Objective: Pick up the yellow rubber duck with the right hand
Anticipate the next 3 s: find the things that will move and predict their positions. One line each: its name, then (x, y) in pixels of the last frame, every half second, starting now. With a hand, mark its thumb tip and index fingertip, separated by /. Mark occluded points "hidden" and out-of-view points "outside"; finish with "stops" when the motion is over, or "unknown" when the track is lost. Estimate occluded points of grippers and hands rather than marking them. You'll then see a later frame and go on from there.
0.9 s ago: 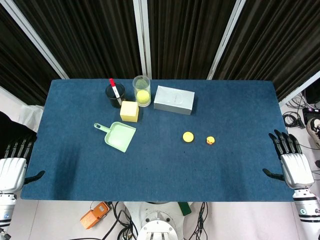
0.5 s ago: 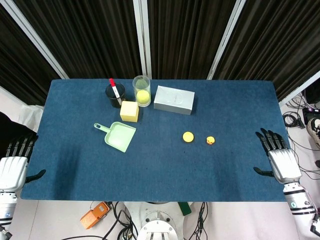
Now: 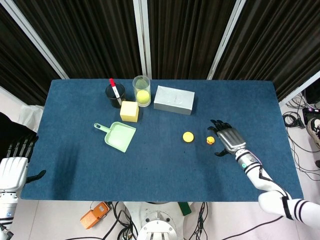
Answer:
yellow rubber duck: (210, 140) (211, 141) (210, 140) (201, 132) (190, 135) stops
left robot hand: (46, 170)/(38, 136) (45, 171)/(36, 137) (44, 172)/(35, 138) (44, 172)/(35, 139) stops
right robot hand: (215, 154)/(207, 128) (213, 149)/(209, 133) (211, 145)/(210, 135) (202, 137)/(200, 127) (191, 139)/(188, 130) (190, 140)/(187, 130) (190, 139)/(183, 124)

